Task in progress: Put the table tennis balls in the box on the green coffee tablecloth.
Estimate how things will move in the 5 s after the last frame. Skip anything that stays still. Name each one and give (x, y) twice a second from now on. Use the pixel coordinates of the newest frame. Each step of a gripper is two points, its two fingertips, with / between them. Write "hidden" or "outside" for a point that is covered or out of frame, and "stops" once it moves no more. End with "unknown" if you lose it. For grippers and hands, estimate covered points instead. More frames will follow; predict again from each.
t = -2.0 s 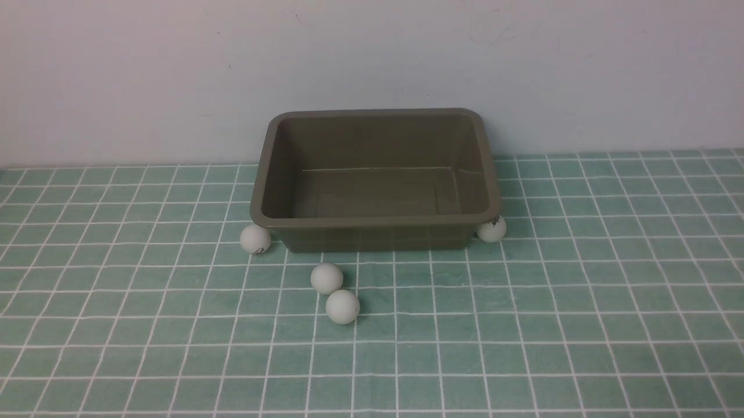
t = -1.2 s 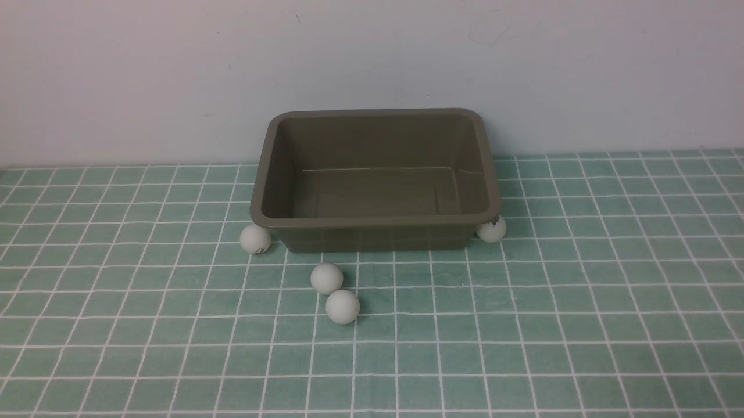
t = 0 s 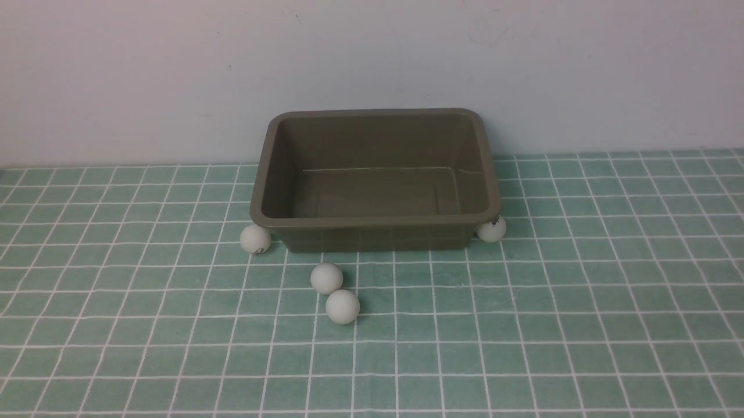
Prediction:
robot's left gripper: outside outside outside (19, 408)/(72, 402) (7, 382)/(43, 366) (9, 360)/(65, 373) (19, 318)/(82, 337) (111, 337)/(160, 367) (217, 283)/(251, 305) (260, 247)/(288, 271) (314, 259)/(342, 291)
robot's right gripper: outside outside outside outside outside outside (648, 328)/(671, 293) (637, 223)/(662, 197) (638, 220)/(663, 194) (638, 216)/(663, 191) (639, 213)/(665, 189)

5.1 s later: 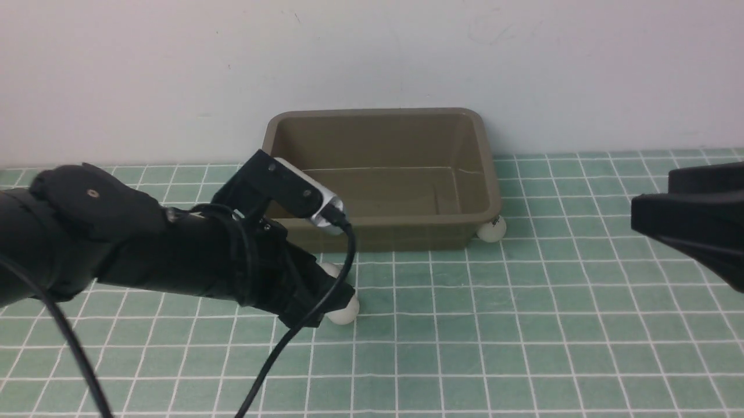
white table tennis ball: (342, 307) (342, 307) (342, 307) hidden hidden (394, 215) (353, 183) (345, 204) (338, 225) (341, 228) (343, 228)
robot's left gripper: (321, 268)/(350, 297) (326, 303)/(363, 306) (340, 297)/(376, 295) (335, 315)/(370, 313) (359, 332)/(384, 334) (372, 180)/(397, 185) (324, 160)/(354, 172) (296, 141)/(318, 155) (287, 259)/(312, 263) (303, 271)/(333, 277) (308, 277)/(352, 284)

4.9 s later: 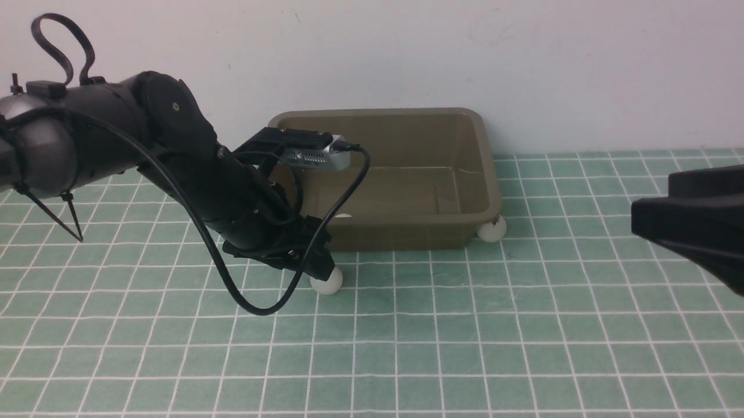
white table tennis ball: (327, 278) (327, 278) (327, 278) (327, 278) (328, 283) (332, 298) (357, 166) (339, 202) (313, 210) (306, 206) (309, 192)
robot's left gripper: (306, 274)/(350, 282) (309, 255)/(352, 259) (314, 253)/(357, 254) (315, 275)/(357, 273) (324, 278)/(350, 277) (339, 298)/(364, 300) (360, 150)/(384, 156) (340, 133)/(370, 153) (321, 85)/(348, 101) (246, 204)/(274, 217) (196, 177)/(220, 199)
robot's right gripper: (640, 215)/(667, 191) (643, 209)/(671, 184) (645, 204)/(673, 180) (645, 202)/(673, 178) (645, 201)/(673, 178) (645, 201)/(673, 178) (642, 207)/(670, 182) (641, 212)/(667, 187) (640, 213)/(666, 188) (644, 204)/(671, 180) (640, 214)/(666, 189)

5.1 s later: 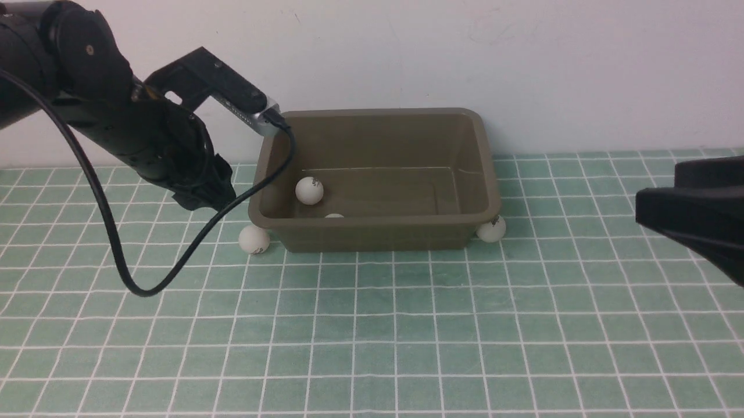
white table tennis ball: (334, 226) (336, 226) (338, 226) (339, 226) (339, 226) (339, 226) (341, 226) (344, 226) (347, 226) (352, 226) (358, 225)
white table tennis ball: (309, 190) (308, 201) (307, 211) (308, 209) (309, 200) (309, 204) hidden hidden hidden hidden (329, 226)
white table tennis ball: (255, 239) (255, 239) (255, 239) (255, 239) (255, 239) (243, 234) (247, 220) (273, 203) (298, 186) (308, 184) (304, 196)
robot's left gripper: (185, 177)/(207, 199) (210, 186)/(223, 205) (229, 201)/(243, 226) (247, 207)/(263, 234) (253, 219)/(270, 245) (251, 222)/(263, 238) (216, 179)/(231, 193) (294, 158)/(307, 178) (188, 102)/(216, 120) (190, 162)/(204, 189) (217, 167)/(234, 187)
robot's right gripper: (639, 217)/(664, 191) (639, 234)/(664, 206) (639, 251)/(663, 220) (639, 251)/(663, 221) (638, 257)/(660, 226) (637, 258)/(660, 227) (637, 261)/(659, 230) (636, 265)/(658, 234) (636, 266)/(657, 235) (636, 267)/(657, 236) (634, 278)/(654, 246)

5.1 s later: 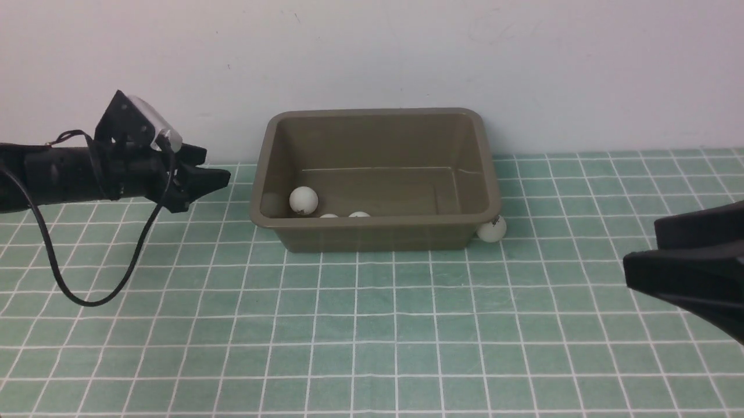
white table tennis ball: (359, 225) (359, 225) (359, 225) (359, 225) (359, 225) (359, 225) (359, 225) (359, 225) (362, 226) (378, 228) (407, 227)
white table tennis ball: (303, 200) (301, 218) hidden hidden hidden hidden hidden hidden hidden hidden hidden
white table tennis ball: hidden hidden hidden hidden hidden hidden hidden hidden (302, 176) (379, 176) (426, 167)
robot's left gripper: (220, 188)/(235, 209) (249, 201)/(267, 228) (248, 198)/(267, 227) (255, 183)/(275, 213) (263, 186)/(282, 216) (269, 195)/(280, 212) (229, 176)/(242, 194) (278, 149)/(288, 168) (251, 121)/(275, 150) (168, 49)/(202, 69) (14, 65)/(66, 88)
robot's right gripper: (634, 279)/(653, 247) (635, 303)/(653, 268) (635, 304)/(653, 268) (636, 304)/(653, 269) (636, 305)/(653, 270) (635, 312)/(651, 276) (635, 315)/(651, 278) (635, 314)/(650, 277) (634, 312)/(650, 276) (654, 309)/(672, 266) (671, 320)/(691, 271)

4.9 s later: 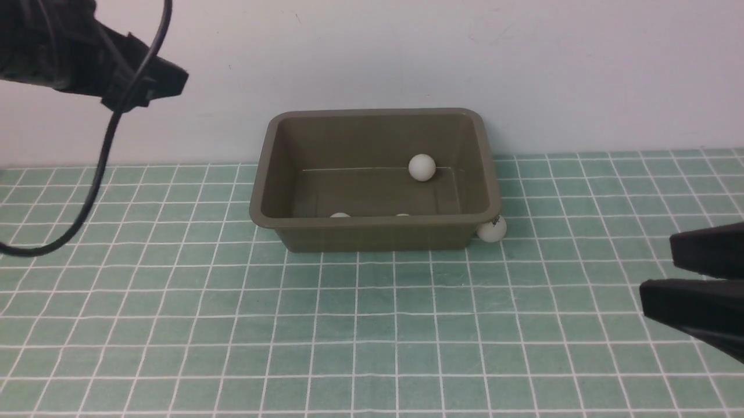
white table tennis ball: (402, 228) (424, 225) (415, 226) (395, 225) (386, 225) stops
white table tennis ball: (422, 167) (444, 165) (444, 165) (444, 165) (444, 165) (444, 165) (441, 165) (434, 166) (426, 168) (405, 169) (362, 172)
white table tennis ball: (492, 228) (492, 228) (492, 228) (492, 228) (492, 228) (492, 228) (490, 220) (487, 200) (483, 181) (467, 179) (430, 204)
olive-brown plastic box: (375, 180) (375, 180) (375, 180) (375, 180) (375, 180) (375, 180) (373, 180) (368, 181) (362, 181) stops
robot's left gripper: (42, 65)/(89, 88) outside/(35, 107) outside/(18, 89) outside outside outside/(0, 82) outside outside outside stops
robot's right gripper: (667, 319)/(687, 270) (708, 230)/outside (669, 200)/(703, 182) (597, 221)/(623, 206) (524, 219)/(542, 204) (502, 237)/(520, 219) (481, 234)/(499, 217) (478, 230)/(494, 219) (514, 186)/(527, 179) (453, 172)/(463, 164) (424, 189)/(436, 175)

